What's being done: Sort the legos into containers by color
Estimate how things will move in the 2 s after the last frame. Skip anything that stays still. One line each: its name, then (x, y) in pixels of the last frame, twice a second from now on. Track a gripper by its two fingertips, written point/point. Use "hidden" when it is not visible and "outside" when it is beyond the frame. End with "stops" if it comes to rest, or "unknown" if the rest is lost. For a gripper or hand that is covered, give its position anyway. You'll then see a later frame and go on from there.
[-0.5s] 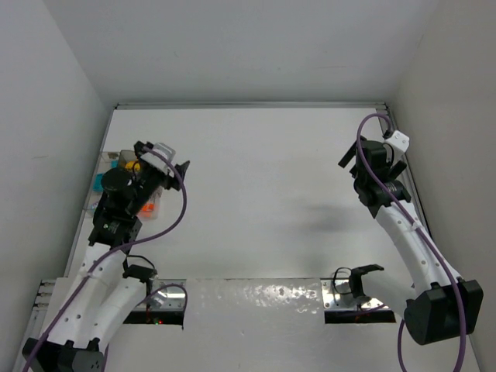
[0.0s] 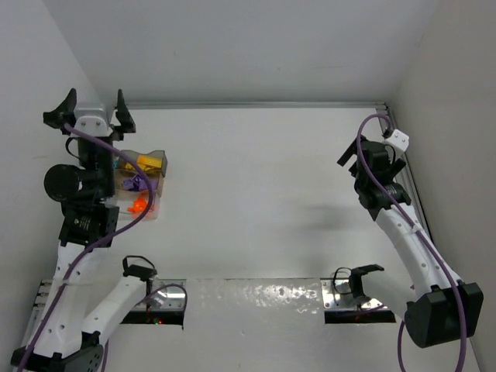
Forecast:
robot's left gripper: (81, 87)/(120, 88) (10, 106)/(50, 93) outside outside outside
robot's right gripper: (351, 153)/(376, 169) (346, 148)/(372, 162) (335, 145)/(361, 156) (331, 139)/(357, 149) (331, 139)/(356, 149)

